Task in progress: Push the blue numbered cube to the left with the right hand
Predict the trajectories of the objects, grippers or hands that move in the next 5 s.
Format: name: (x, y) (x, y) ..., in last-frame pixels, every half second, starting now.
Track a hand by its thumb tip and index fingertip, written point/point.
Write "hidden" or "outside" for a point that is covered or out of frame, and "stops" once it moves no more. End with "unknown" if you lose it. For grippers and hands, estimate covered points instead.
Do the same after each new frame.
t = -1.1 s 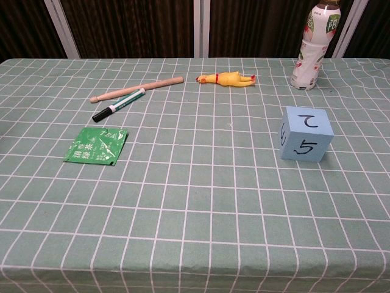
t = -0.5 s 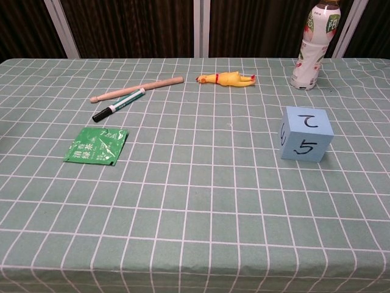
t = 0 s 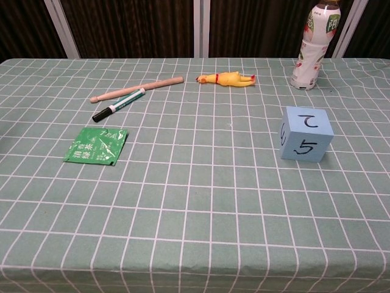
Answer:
blue numbered cube: (305, 134) (305, 134) (305, 134) (298, 132) (285, 128) (274, 132) (271, 134) (270, 144) (266, 154) (275, 158) (280, 161)
right robot hand: outside outside (382, 138)/(333, 116) (362, 130)/(316, 113) (337, 109)/(293, 103) (314, 109)/(276, 105) (296, 108)/(263, 107) (282, 115)/(252, 121) (268, 132)/(240, 143) (273, 138)/(254, 153) (296, 126)/(277, 140)

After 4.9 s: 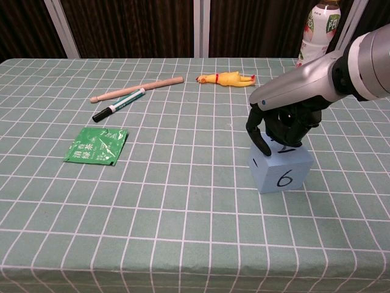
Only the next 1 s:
right robot hand: (283, 139)/(269, 154) (349, 78)/(310, 81) outside

